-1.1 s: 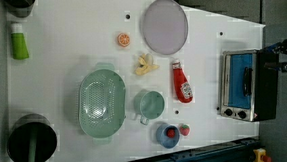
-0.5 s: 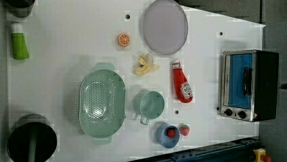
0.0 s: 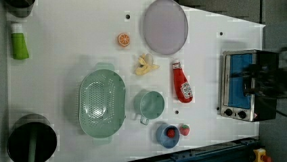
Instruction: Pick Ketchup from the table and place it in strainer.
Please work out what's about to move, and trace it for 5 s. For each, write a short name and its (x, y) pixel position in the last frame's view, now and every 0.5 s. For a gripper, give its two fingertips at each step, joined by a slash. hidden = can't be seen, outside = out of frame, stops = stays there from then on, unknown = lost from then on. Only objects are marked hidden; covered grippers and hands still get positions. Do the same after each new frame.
red ketchup bottle: (182, 83) (182, 83) (182, 83) (182, 83) (183, 81) (197, 79) (218, 80) (222, 83) (196, 85) (148, 90) (115, 102)
black two-finger gripper: (230, 76)/(244, 92) (214, 78)/(227, 87) (198, 80)/(210, 83) (182, 86)/(196, 86) (175, 90)/(191, 90) (188, 90)/(204, 90) (207, 91)/(224, 91) (209, 97)/(228, 98) (183, 101)/(201, 103) (133, 104)/(151, 107) (100, 114)/(119, 115)

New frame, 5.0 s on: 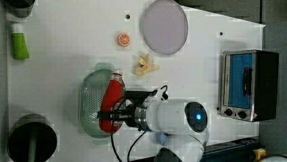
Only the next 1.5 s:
red ketchup bottle: (112, 102) (103, 103) (99, 104) (99, 104)
black two-finger gripper: (98, 115)/(117, 115) (93, 114)/(112, 114) (119, 97)/(137, 102) (163, 76)/(184, 90)

